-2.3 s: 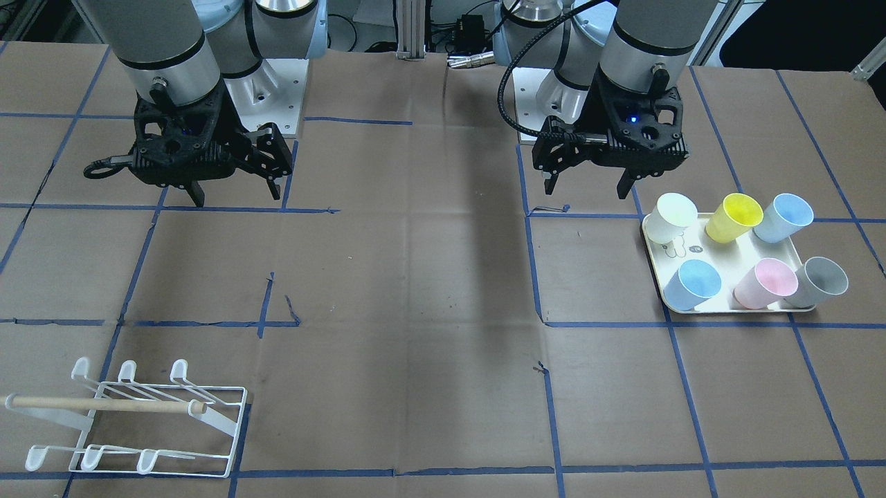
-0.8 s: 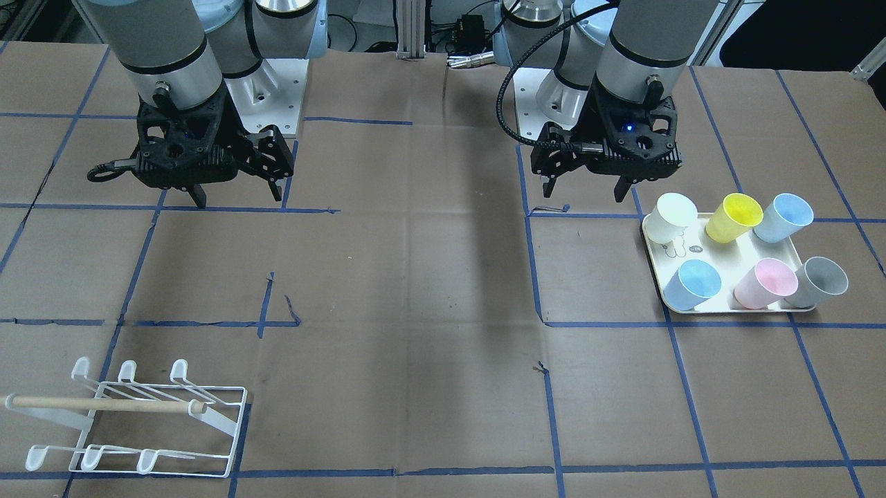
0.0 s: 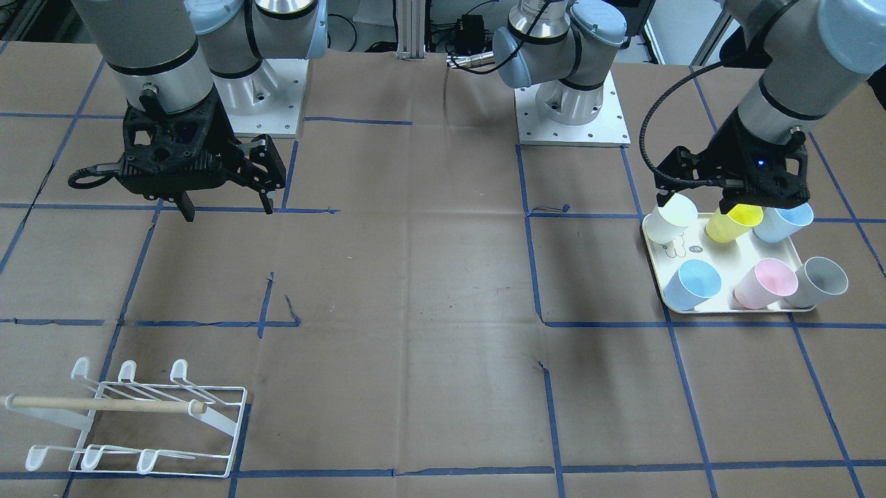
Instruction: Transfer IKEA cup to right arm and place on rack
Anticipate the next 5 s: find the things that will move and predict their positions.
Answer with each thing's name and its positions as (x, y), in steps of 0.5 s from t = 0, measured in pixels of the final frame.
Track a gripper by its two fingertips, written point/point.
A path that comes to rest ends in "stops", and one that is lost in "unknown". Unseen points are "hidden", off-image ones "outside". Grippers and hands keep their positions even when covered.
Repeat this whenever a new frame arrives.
light blue cup: (692, 285) (692, 285) (692, 285) (692, 285) (692, 285) (696, 285) (719, 281) (755, 262) (739, 268) (629, 324) (524, 324)
robot's left gripper: (719, 209)/(662, 203) (743, 227)/(689, 223) (713, 259)/(663, 256) (700, 270)/(653, 267) (699, 271)/(655, 269) (683, 274)/(672, 274) (707, 267)/(706, 267) (762, 232)/(761, 232) (724, 258)/(723, 258) (633, 306)/(631, 305) (521, 287)/(520, 286)
robot's right gripper: (268, 208)/(197, 215) (268, 207)/(199, 213) (269, 207)/(200, 213) (269, 207)/(200, 214) (269, 208)/(200, 214) (269, 208)/(200, 214) (270, 208)/(201, 214) (275, 234)/(205, 238) (318, 249)/(264, 251) (335, 224)/(312, 231) (336, 194)/(340, 208)

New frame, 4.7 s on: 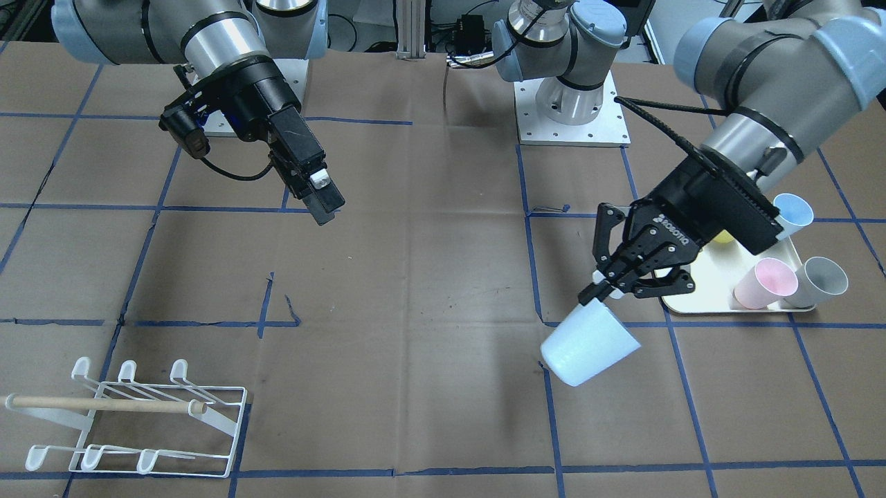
light blue cup: (590, 343) (488, 314) (440, 289) (399, 264) (371, 247) stops
robot's left gripper: (590, 306)/(589, 305) (490, 278)/(489, 277) (438, 256)/(437, 255) (389, 223)/(388, 222) (380, 217)/(379, 216) (379, 217)/(378, 215) (378, 216)/(378, 215) (378, 215)/(378, 214) (379, 217)/(378, 216) (382, 225)/(378, 216) (404, 244)/(378, 190)
robot's right gripper: (335, 210)/(326, 221) (337, 193)/(342, 207) (337, 199)/(342, 211) (340, 211)/(345, 219) (342, 228)/(346, 232) (344, 240)/(348, 242) (350, 255)/(352, 254) (355, 264)/(357, 262) (362, 268)/(362, 266) stops

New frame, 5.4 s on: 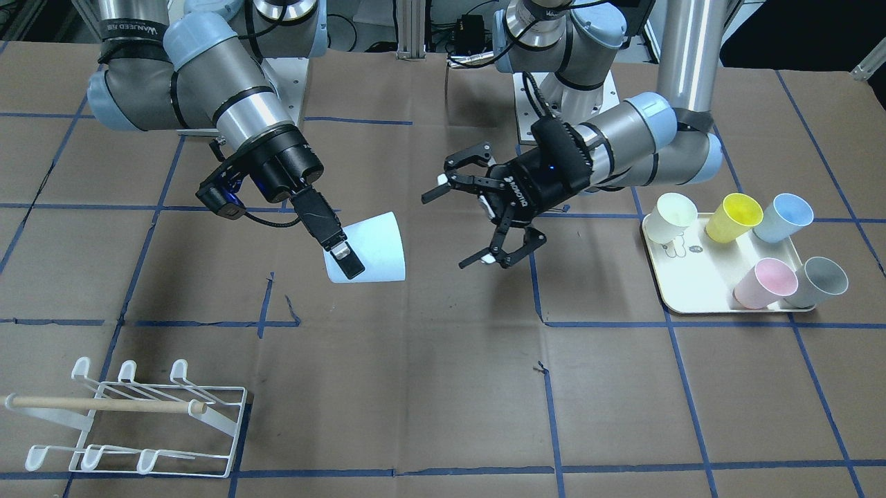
light blue cup: (365, 249) (287, 298) (208, 347) (155, 396) (111, 445) (93, 472) (108, 472) (129, 468) (150, 464) (166, 461) (166, 461)
robot's left gripper: (454, 263)/(421, 203) (534, 308)/(491, 248) (604, 394)/(548, 361) (605, 350)/(543, 345) (618, 241)/(556, 240) (620, 202)/(558, 200) (652, 180)/(594, 180) (709, 165)/(656, 162) (719, 165)/(670, 159) (696, 191)/(650, 186) (682, 209)/(638, 204)
robot's right gripper: (357, 273)/(358, 272) (292, 313)/(291, 315) (216, 357)/(189, 365) (148, 410)/(104, 413) (111, 474)/(53, 478) outside (142, 489)/(89, 493) (157, 478)/(103, 482) (161, 472)/(88, 477) (144, 467)/(69, 473) (147, 416)/(97, 417)

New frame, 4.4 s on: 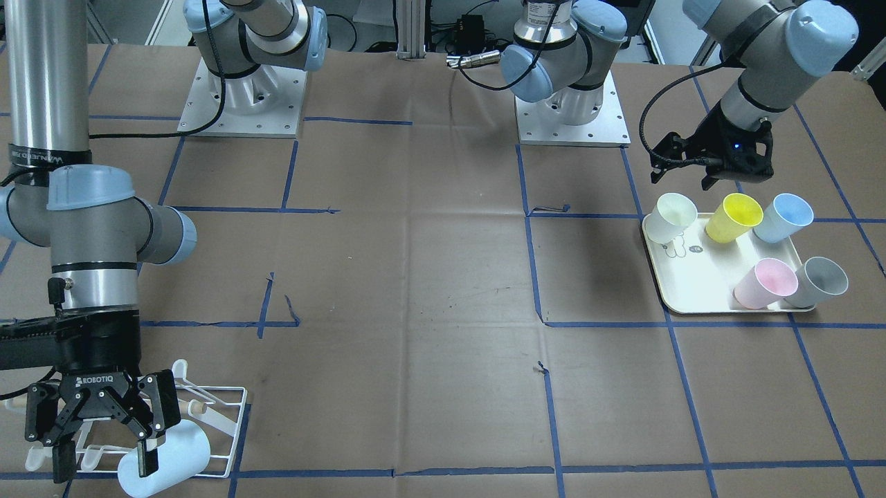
white cup: (670, 219) (670, 219) (670, 219) (671, 219) (682, 228) (710, 254) (739, 280) (744, 307) (655, 339) (572, 322) (489, 305)
robot's left gripper: (701, 185)/(655, 179) (684, 207)/(640, 202) (681, 210)/(638, 206) (675, 211)/(644, 208) (664, 211)/(663, 211) (708, 208)/(707, 208) (771, 217)/(770, 216) (732, 281)/(731, 280) (624, 306)/(622, 305) (534, 285)/(533, 283) (472, 270)/(471, 268)
robot's right gripper: (147, 471)/(72, 477) (144, 431)/(88, 433) (172, 344)/(144, 351) (211, 289)/(219, 299) (235, 290)/(249, 294) (236, 289)/(250, 293) (237, 289)/(251, 293) (239, 292)/(252, 295) (239, 294)/(252, 296) (244, 297)/(256, 297) (267, 287)/(278, 289)

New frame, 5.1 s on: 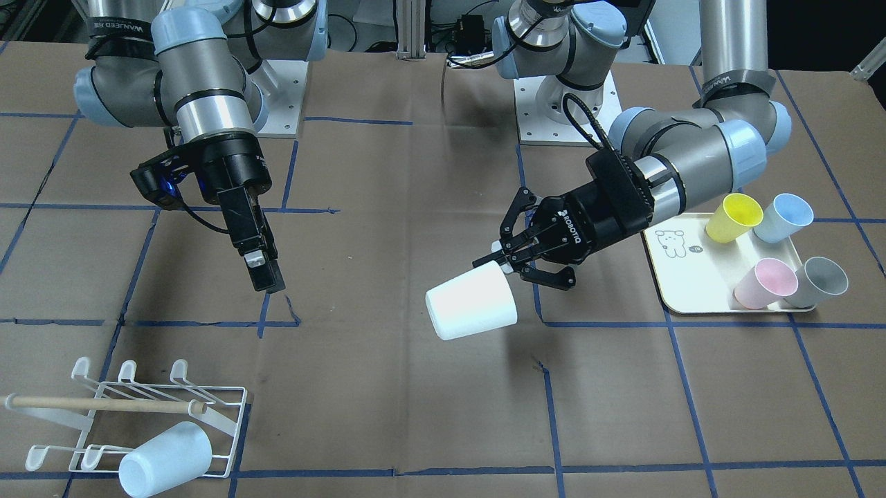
white cup: (472, 302) (442, 284) (411, 267) (386, 253) (384, 252) (383, 252) (383, 252) (384, 251) (384, 251) (374, 256) (327, 276)
robot's left gripper: (463, 265)/(462, 263) (428, 240)/(428, 239) (409, 230)/(409, 228) (393, 227)/(392, 225) (392, 226)/(391, 224) (391, 225)/(391, 223) (391, 225)/(391, 224) (391, 225)/(391, 223) (394, 232)/(389, 219) (411, 246)/(391, 191) (491, 266)/(457, 201)
robot's right gripper: (272, 284)/(284, 286) (312, 269)/(324, 270) (340, 259)/(350, 260) (346, 260)/(355, 260) (352, 264)/(360, 263) (363, 264)/(369, 262) (371, 264)/(375, 262) (376, 269)/(379, 267) (378, 267)/(380, 266) (377, 268)/(379, 267) (329, 293)/(334, 291)

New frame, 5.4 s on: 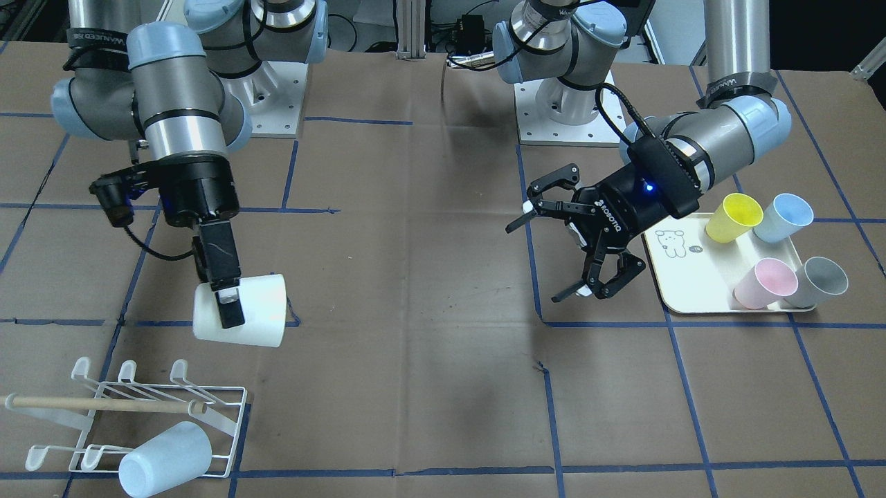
white cup: (241, 310) (116, 349) (64, 400) (22, 453) (13, 469) (25, 460) (36, 454) (64, 458) stops
robot's left gripper: (550, 298)/(508, 235) (639, 374)/(577, 338) (632, 360)/(569, 348) (628, 267)/(566, 266) (631, 205)/(568, 205) (629, 196)/(566, 195) stops
robot's right gripper: (236, 324)/(231, 326) (120, 363)/(68, 369) (11, 434)/outside outside (13, 492)/outside (46, 476)/outside (56, 467)/outside (55, 461)/outside (8, 445)/outside (37, 394)/outside (165, 267)/(91, 283)

